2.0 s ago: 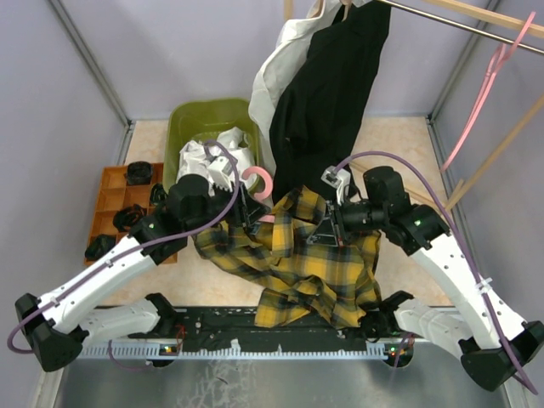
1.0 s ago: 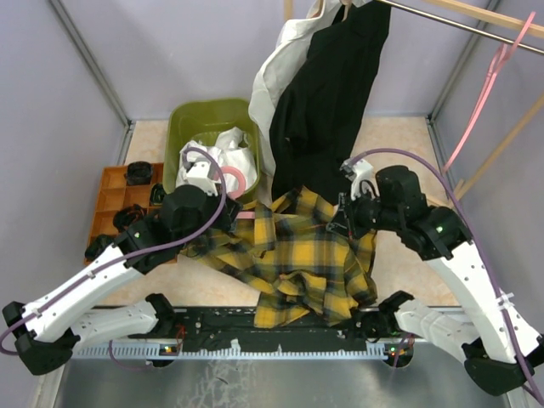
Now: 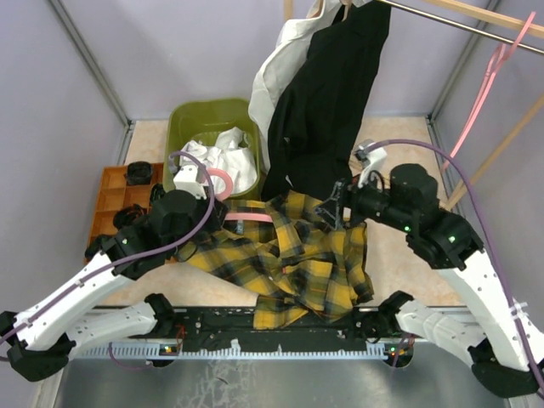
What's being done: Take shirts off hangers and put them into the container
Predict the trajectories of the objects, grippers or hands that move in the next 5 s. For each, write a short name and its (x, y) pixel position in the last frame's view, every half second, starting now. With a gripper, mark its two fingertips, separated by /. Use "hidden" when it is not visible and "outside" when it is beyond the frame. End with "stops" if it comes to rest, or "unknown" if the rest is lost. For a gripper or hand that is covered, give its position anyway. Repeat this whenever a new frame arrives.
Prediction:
pink plastic hanger: (224, 224) (232, 227) (232, 227) (230, 226) (226, 226) (227, 225) (226, 225) (216, 227) (207, 229) (208, 228) (211, 226)
robot's left gripper: (224, 205)/(228, 205) (232, 209)/(235, 210) (232, 209)/(236, 210) (230, 207)/(233, 207) (226, 208)/(229, 208) (228, 207)/(232, 208) (225, 207)/(229, 208) (220, 208)/(224, 209) (205, 211)/(208, 211) (201, 206)/(204, 205) (199, 203)/(203, 203)
robot's right gripper: (311, 209)/(329, 198) (289, 221)/(296, 215) (281, 232)/(290, 224) (289, 225)/(291, 224) (303, 220)/(303, 220) (310, 220)/(311, 220) (309, 219)/(310, 218) (316, 230)/(316, 229) (310, 226)/(310, 225) (305, 235)/(306, 234) (311, 240)/(332, 222)

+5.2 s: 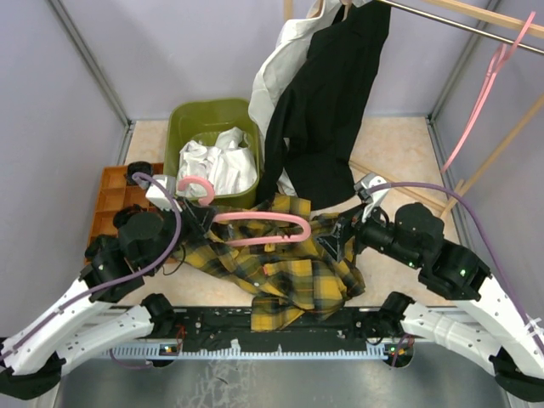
pink plastic hanger: (212, 225) (224, 225) (236, 225) (244, 226) (265, 221) (305, 201) (340, 177) (375, 152) (383, 131) (403, 110) (442, 88)
robot's left gripper: (212, 206)/(216, 206) (226, 210)/(230, 211) (216, 207)/(233, 211) (204, 214)/(228, 217) (200, 220)/(200, 220) (200, 221)/(200, 221) (264, 251)/(264, 251) (253, 243)/(268, 254) (232, 229)/(258, 241) (226, 230)/(253, 240) (225, 230)/(252, 240)
robot's right gripper: (314, 236)/(337, 215) (293, 249)/(307, 231) (301, 242)/(302, 241) (307, 242)/(308, 241) (329, 247)/(330, 245) (373, 239)/(374, 238) (408, 220)/(410, 219) (417, 212)/(418, 211) (396, 187)/(398, 187) (416, 172)/(418, 172) (428, 144)/(430, 145)

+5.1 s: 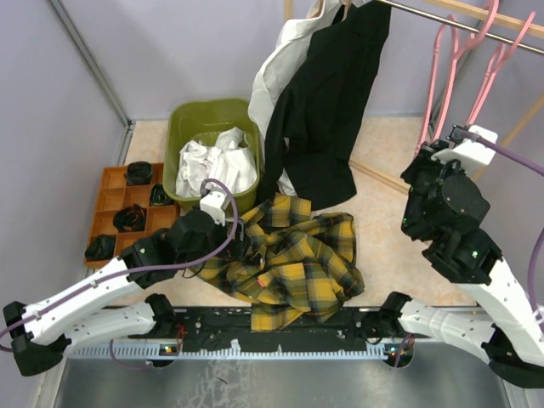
pink plastic hanger: (447, 85) (441, 78) (460, 71) (456, 74) (453, 79) (451, 83) stops
robot's left gripper: (225, 230)/(252, 240) (226, 232)/(254, 242) (226, 232)/(254, 241) (226, 232)/(253, 242) (227, 233)/(254, 242) (236, 235)/(261, 246) (250, 247)/(273, 260) (254, 265)/(277, 277) (274, 272)/(274, 272) (264, 250)/(264, 250) (261, 244)/(282, 255)
robot's right gripper: (427, 142)/(429, 143) (414, 134)/(416, 135) (434, 122)/(436, 123) (416, 132)/(427, 137) (393, 135)/(432, 146) (395, 162)/(433, 163) (369, 202)/(402, 187) (340, 232)/(363, 208) (322, 245)/(342, 227) (317, 255)/(335, 254) (287, 274)/(297, 273)

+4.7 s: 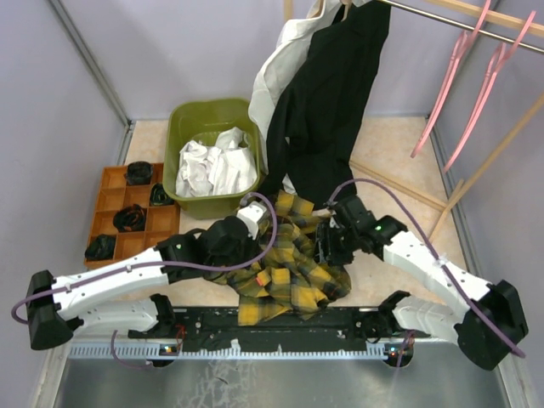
yellow plaid shirt: (282, 258) (281, 259) (280, 259) (277, 259) (272, 259) (259, 241) (240, 209) (222, 177) (213, 171) (205, 168) (209, 169)
robot's left gripper: (259, 250)/(261, 251) (262, 249)/(286, 258) (253, 253)/(278, 257) (268, 258)/(293, 267) (280, 262)/(280, 262) (254, 240)/(255, 240) (234, 216)/(235, 216) (190, 167)/(190, 167) (159, 111)/(159, 111) (187, 120)/(187, 120) (204, 138)/(204, 138)
robot's right gripper: (311, 264)/(323, 264) (288, 270)/(299, 270) (312, 240)/(336, 242) (330, 232)/(354, 238) (330, 233)/(356, 240) stops

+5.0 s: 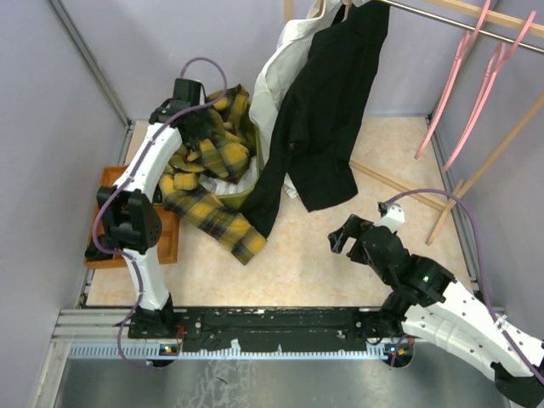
yellow plaid shirt: (208, 168) (216, 178) (213, 178) (212, 178) (211, 178) (211, 178) (211, 177) (210, 172) (211, 152) (211, 137) (212, 154)
robot's left gripper: (203, 137)/(203, 137) (224, 171)/(225, 171) (208, 149)/(231, 148) (188, 177)/(215, 172) (210, 231)/(229, 224) (226, 256)/(243, 250) (229, 255)/(244, 249) (229, 240)/(229, 240) (197, 144)/(197, 144) (208, 81)/(208, 81) (215, 165)/(215, 165)

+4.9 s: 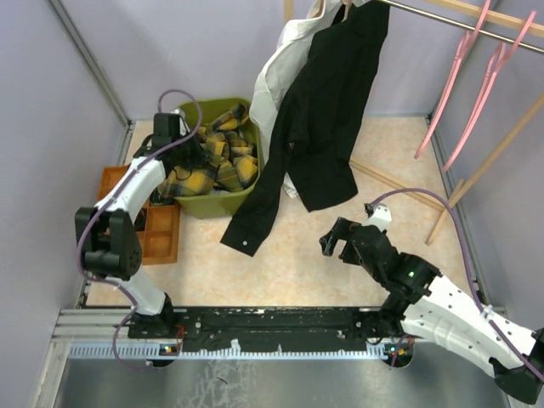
robot's left gripper: (211, 158)/(211, 158) (232, 180)/(239, 178) (214, 155)/(235, 154) (184, 162)/(209, 157) (210, 192)/(229, 187) (201, 162)/(225, 157) (226, 126)/(244, 121) (228, 131)/(246, 125) (184, 165)/(207, 159) (161, 173)/(186, 166) (163, 176)/(181, 171)

